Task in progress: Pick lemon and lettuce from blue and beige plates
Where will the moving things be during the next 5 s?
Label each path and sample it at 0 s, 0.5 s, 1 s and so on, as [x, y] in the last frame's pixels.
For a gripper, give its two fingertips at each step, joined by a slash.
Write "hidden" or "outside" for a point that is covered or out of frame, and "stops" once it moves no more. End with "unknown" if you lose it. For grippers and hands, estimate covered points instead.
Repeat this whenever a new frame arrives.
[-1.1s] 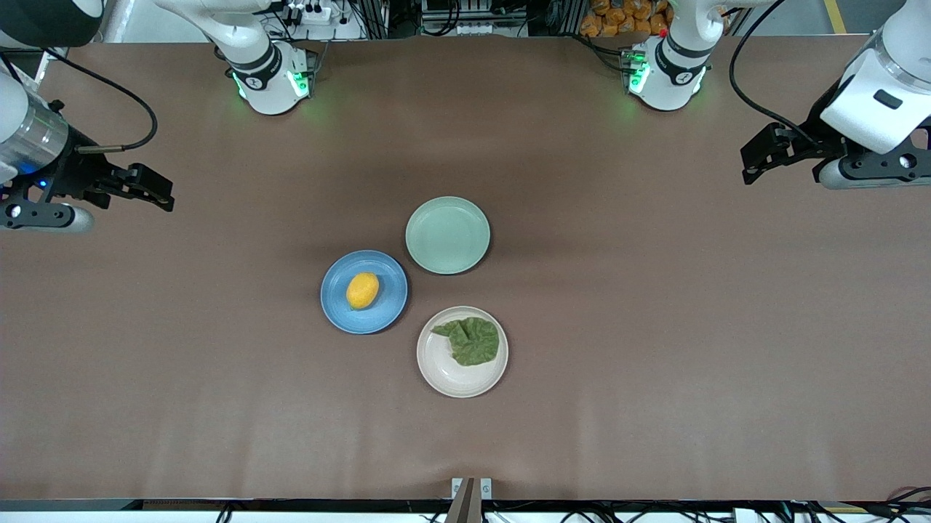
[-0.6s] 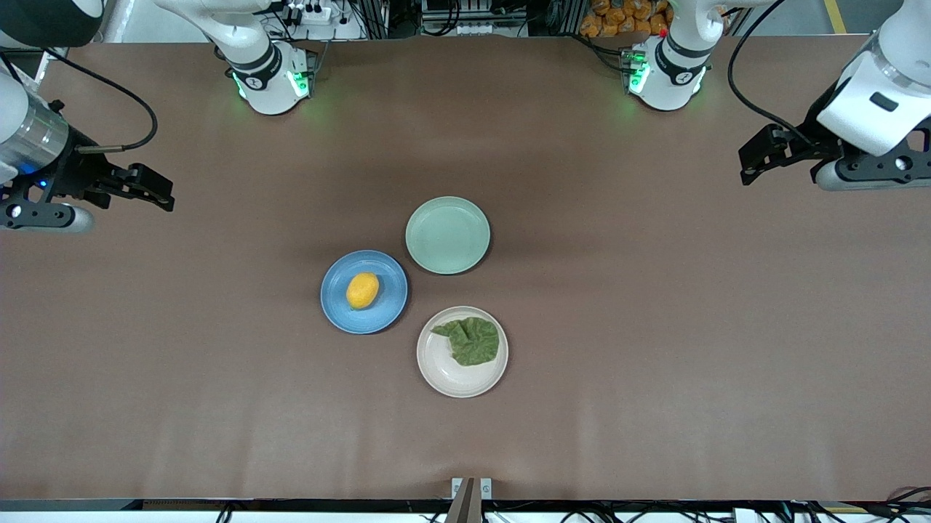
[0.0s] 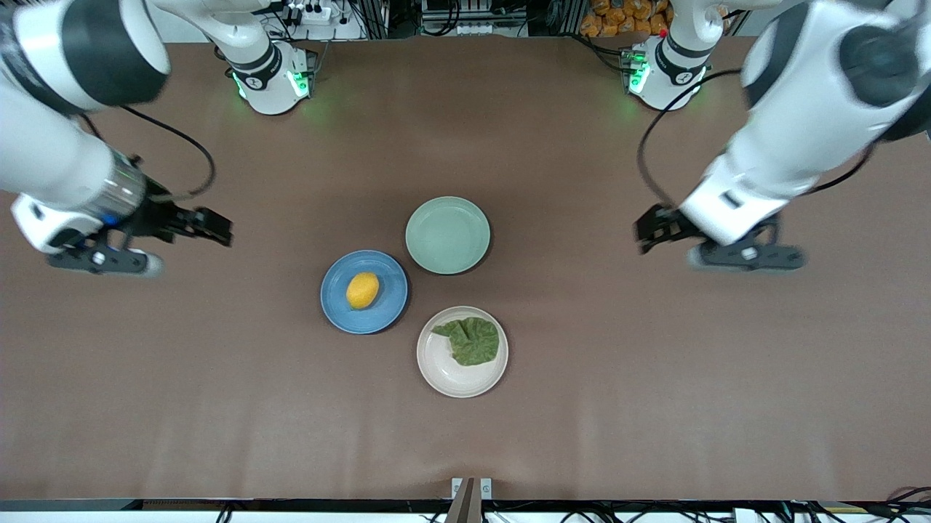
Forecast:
yellow lemon: [362, 289] [362, 289] [362, 289] [362, 289] [362, 289] [350, 289] [302, 286] [255, 284] stops
green lettuce leaf: [470, 340] [470, 340] [470, 340] [470, 340] [470, 340] [476, 341] [497, 343] [519, 345] [595, 355] [664, 362] [659, 362]
robot's left gripper: [644, 249]/[701, 253] [518, 308]/[566, 317] [472, 325]/[512, 335] [451, 321]/[489, 333] [449, 320]/[486, 333] [458, 327]/[485, 336] [471, 334]/[472, 334] [499, 321]/[500, 322] [598, 338]/[598, 338] [666, 348]/[668, 349] [663, 351]/[691, 353]
robot's right gripper: [176, 237]/[228, 240] [274, 277]/[317, 289] [326, 295]/[363, 306] [336, 293]/[371, 304] [346, 288]/[379, 298] [348, 289]/[373, 296] [252, 277]/[281, 279] [219, 286]/[246, 287] [236, 283]/[262, 283] [231, 282]/[266, 282] [221, 283]/[259, 283]

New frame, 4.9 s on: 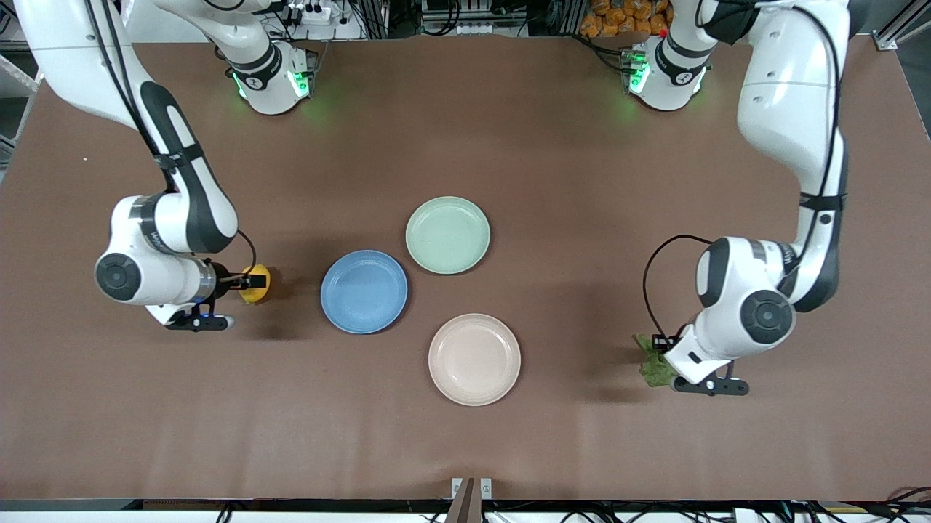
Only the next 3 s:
robot's left gripper: [660, 351]/[684, 352] [714, 306]/[771, 308] [767, 213]/[834, 218] [782, 189]/[850, 193] stops
robot's right gripper: [225, 282]/[262, 282] [176, 273]/[220, 270] [117, 227]/[172, 222] [98, 221]/[157, 216] stops

